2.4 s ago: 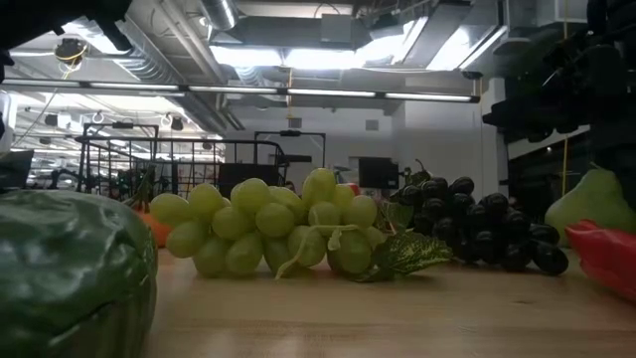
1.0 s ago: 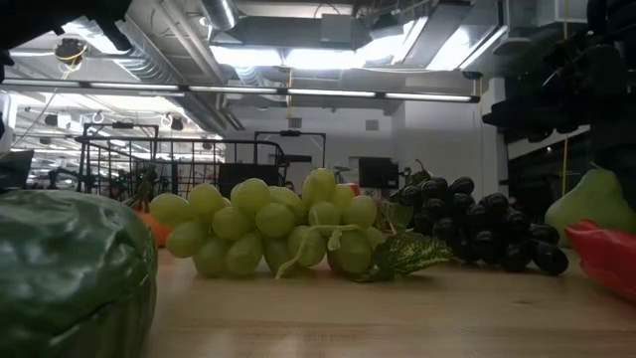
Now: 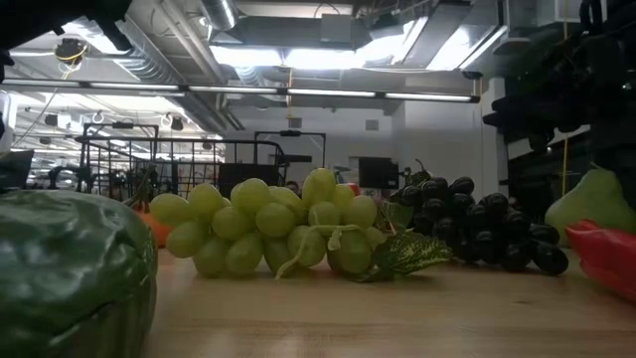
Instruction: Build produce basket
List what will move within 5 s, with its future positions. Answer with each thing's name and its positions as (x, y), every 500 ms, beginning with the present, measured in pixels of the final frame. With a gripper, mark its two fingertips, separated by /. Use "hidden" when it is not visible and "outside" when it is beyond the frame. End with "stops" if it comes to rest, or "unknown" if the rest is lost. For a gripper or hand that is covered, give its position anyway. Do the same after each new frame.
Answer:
orange tangerine cluster: (152, 226) (152, 226) (152, 226) (152, 226) (152, 226) (152, 226) (152, 226) (152, 226) (152, 226) (152, 226) (171, 206)
robot's left gripper: outside outside outside (180, 41)/(176, 29) (182, 58)/(178, 46) outside (231, 41)/(225, 28) (193, 99)/(186, 88) (170, 157)/(161, 154) (157, 178)/(147, 179) (157, 178)/(149, 179)

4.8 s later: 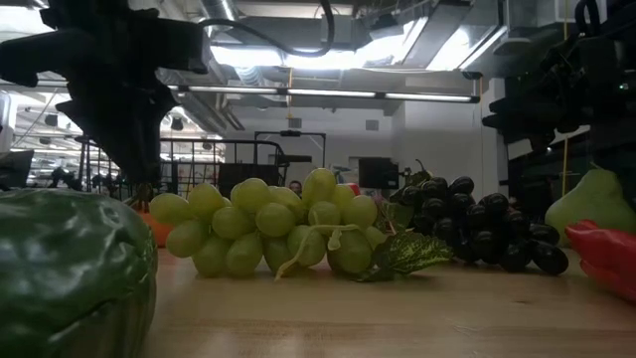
orange tangerine cluster: (152, 226) (200, 175) (247, 125) (269, 52) (221, 132) hidden hidden hidden hidden hidden hidden
robot's left gripper: (157, 178)/(148, 179) (155, 178)/(152, 179) (221, 128)/(221, 128) outside (238, 66)/(240, 67) (240, 72)/(243, 73) (245, 63)/(249, 62) (217, 55)/(224, 51) (166, 45)/(165, 33) (183, 9)/outside outside

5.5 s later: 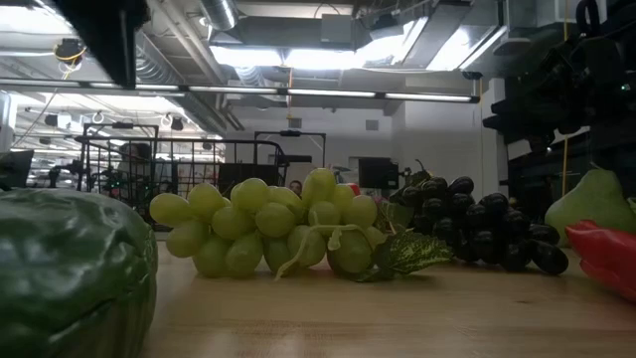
green grape bunch: (285, 228) (285, 228) (292, 230) (299, 206) (293, 137) (286, 68) (247, 62) (208, 56) (193, 60) (186, 67) (182, 73)
robot's left gripper: (132, 90)/(125, 87) (188, 148)/(184, 149) (278, 192)/(271, 191) (271, 258)/(263, 261) (266, 241)/(266, 241) (282, 49)/(282, 49) (247, 4)/(247, 4) (207, 45)/(207, 45) (187, 40)/(188, 40) (190, 55)/(192, 55) (189, 59)/(191, 59)

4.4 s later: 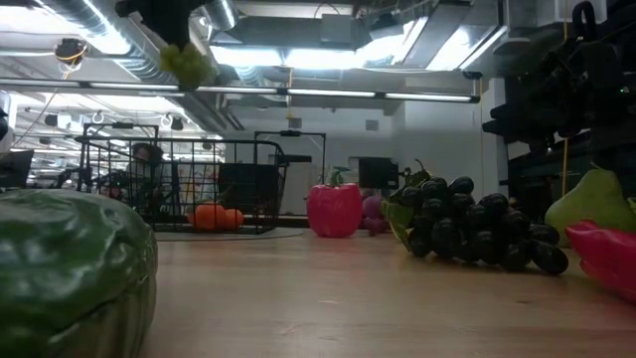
green grape bunch: (187, 66) (183, 72) (180, 78) (166, 136) (150, 206) stops
robot's left gripper: (188, 53)/(191, 53) (192, 58)/(195, 58) (184, 57)/(187, 57) (184, 54)/(191, 54) (190, 64)/(197, 64) (230, 82)/(238, 79) (242, 58)/(247, 53) (231, 47)/(234, 41) stops
robot's right gripper: (488, 121)/(481, 134) (488, 121)/(481, 134) (488, 121)/(481, 134) (488, 121)/(481, 134) (488, 121)/(481, 134) (488, 122)/(481, 135) (487, 124)/(481, 136) (506, 107)/(503, 124) (551, 147)/(561, 162) (580, 158)/(589, 166) (591, 172)/(597, 177)

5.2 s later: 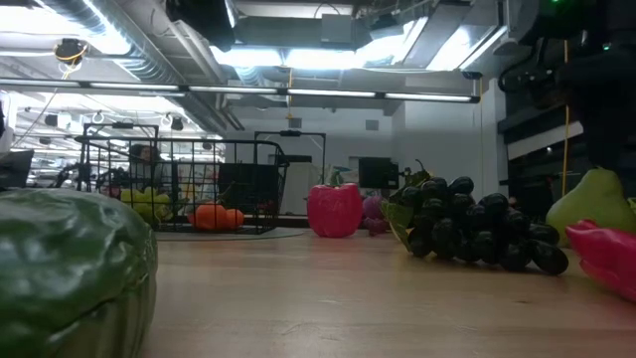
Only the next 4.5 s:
orange tangerine cluster: (215, 216) (215, 216) (215, 216) (215, 216) (215, 216) (215, 216) (215, 216) (206, 215) (197, 214) (189, 214)
green pear: (592, 211) (596, 211) (616, 208) (487, 120) (358, 33) (279, 60) (240, 154) (238, 172) (235, 189) (233, 207)
robot's right gripper: (593, 173)/(599, 178) (593, 175)/(595, 177) (597, 172)/(597, 172) (475, 47)/(475, 48) (386, 13)/(386, 13) (313, 44)/(313, 44) (258, 64)/(260, 66) (315, 49)/(315, 56) (442, 42)/(436, 53) (444, 103)/(440, 111)

